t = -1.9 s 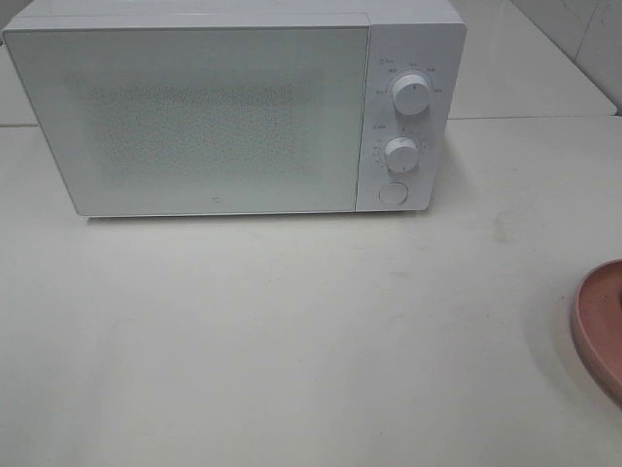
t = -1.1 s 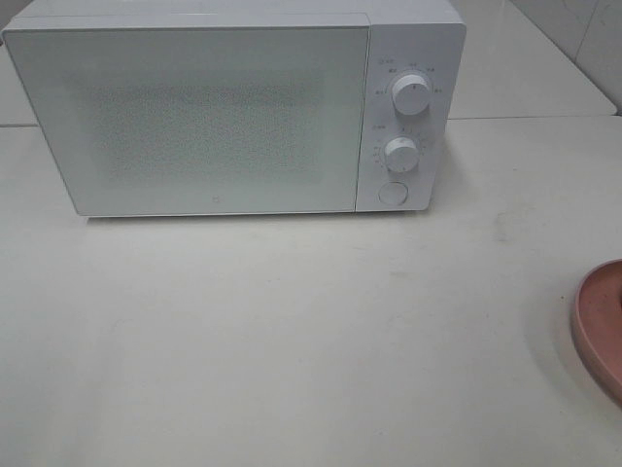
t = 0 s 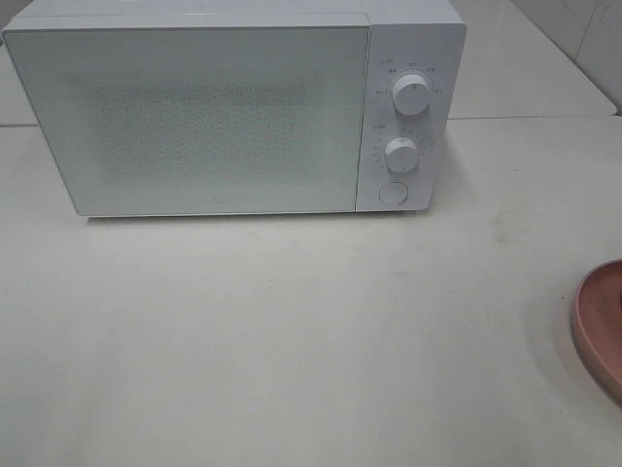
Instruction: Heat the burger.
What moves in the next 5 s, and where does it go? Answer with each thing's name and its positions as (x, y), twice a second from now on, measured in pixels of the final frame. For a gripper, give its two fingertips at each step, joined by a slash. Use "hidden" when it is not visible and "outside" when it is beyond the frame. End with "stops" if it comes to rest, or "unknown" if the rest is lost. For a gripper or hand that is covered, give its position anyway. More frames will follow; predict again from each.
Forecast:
black robot gripper: outside (599, 132)/(601, 115) (537, 111)/(541, 95) (494, 150)/(498, 136) (440, 182)/(444, 170) (410, 202)/(415, 191) (414, 202)/(418, 192) (432, 208)/(435, 200) (446, 229)/(449, 222) (432, 227)/(434, 221) (403, 208)/(405, 202)

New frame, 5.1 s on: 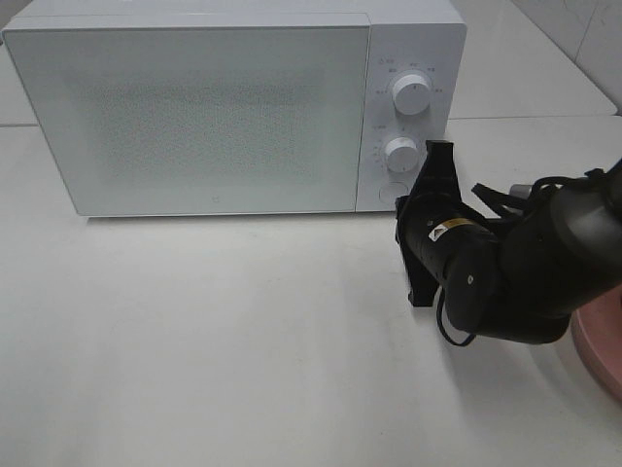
white microwave door: (199, 119) (199, 119) (199, 119) (199, 119) (187, 135) (157, 176) (127, 210) (122, 212) stops
black robot gripper: (398, 204)/(400, 198) (388, 198)/(390, 193) (393, 194)/(395, 188) (389, 192)/(391, 187) (387, 192)/(389, 186) (388, 192)/(390, 186) (389, 192)/(391, 186) (386, 201)/(388, 195) (382, 222)/(385, 216) (376, 248)/(381, 241) (368, 286)/(376, 279)

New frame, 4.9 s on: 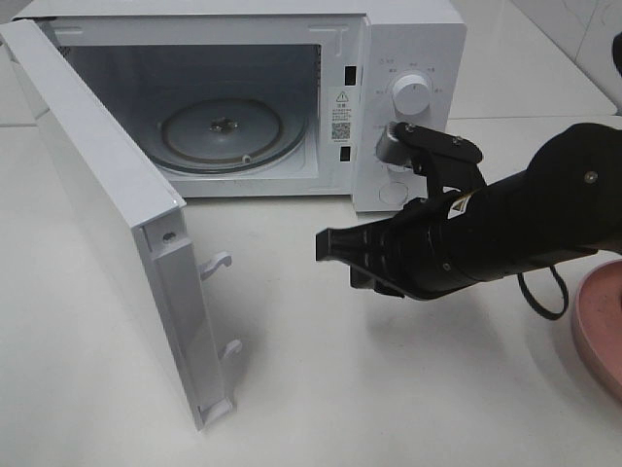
pink plate: (603, 329) (603, 329) (603, 329) (603, 329) (603, 329) (604, 332) (603, 333) (607, 321) (612, 306) hidden hidden
black robot gripper: (354, 282)/(362, 276) (424, 300)/(431, 292) (517, 302)/(526, 289) (568, 339)/(580, 320) (582, 381)/(601, 352) (566, 404)/(592, 362) (587, 395)/(598, 369) (602, 379)/(608, 359) (614, 363)/(618, 345) (615, 354)/(620, 338) (614, 347)/(619, 332)

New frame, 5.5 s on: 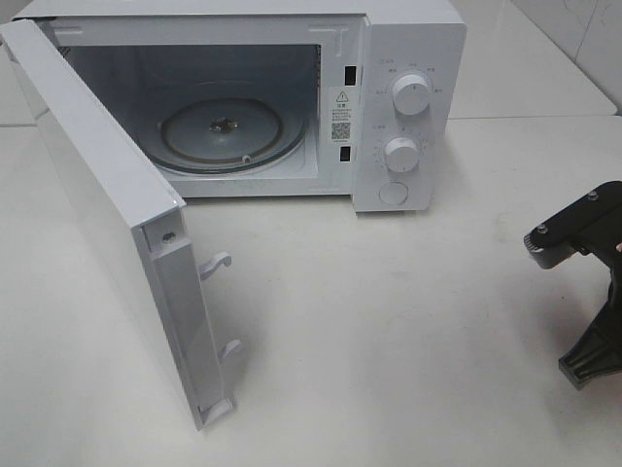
pink plate: hidden (602, 275) (574, 284) (530, 284) (458, 281) (421, 273) (400, 253) (368, 215) (355, 198) (347, 201) (311, 190)
burger: hidden hidden (587, 231) (522, 230) (427, 235) (380, 231) (356, 213) (325, 176) (312, 161) (304, 167) (272, 157)
black robot gripper: (612, 341)/(618, 327) (596, 329)/(602, 314) (572, 320)/(577, 304) (546, 302)/(549, 285) (488, 277)/(490, 259) (453, 257)/(455, 240) (431, 232)/(432, 215) (407, 179)/(408, 162) (401, 146)/(403, 130) (390, 148)/(392, 132) (350, 139)/(352, 124)

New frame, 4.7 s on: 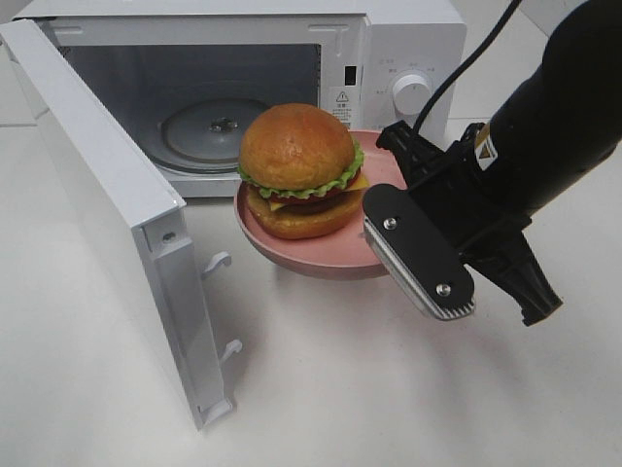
pink plate: (343, 204) (290, 180) (257, 169) (230, 152) (225, 133) (231, 118) (235, 121) (236, 126) stops
burger: (301, 171) (253, 147) (222, 137) (198, 119) (197, 103) (203, 92) (206, 92) (210, 97) stops
black robot gripper: (385, 151)/(387, 135) (327, 130)/(328, 116) (290, 121)/(292, 106) (261, 106)/(263, 93) (252, 93)/(254, 81) (252, 86)/(254, 75) (253, 92)/(255, 81) (252, 119)/(257, 87) (249, 157)/(260, 85) (251, 180)/(264, 82) (266, 195)/(282, 79)

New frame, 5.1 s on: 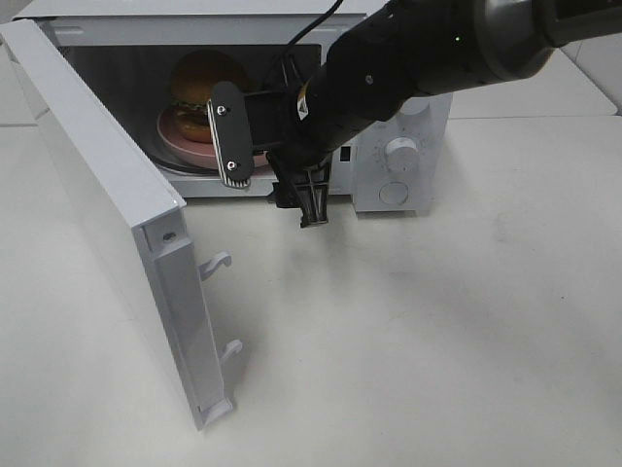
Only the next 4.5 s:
black robot gripper: (269, 197)/(287, 78) (308, 219)/(327, 83) (353, 244)/(384, 100) (422, 276)/(464, 133) (537, 320)/(566, 198) (617, 350)/(620, 253) outside outside outside outside

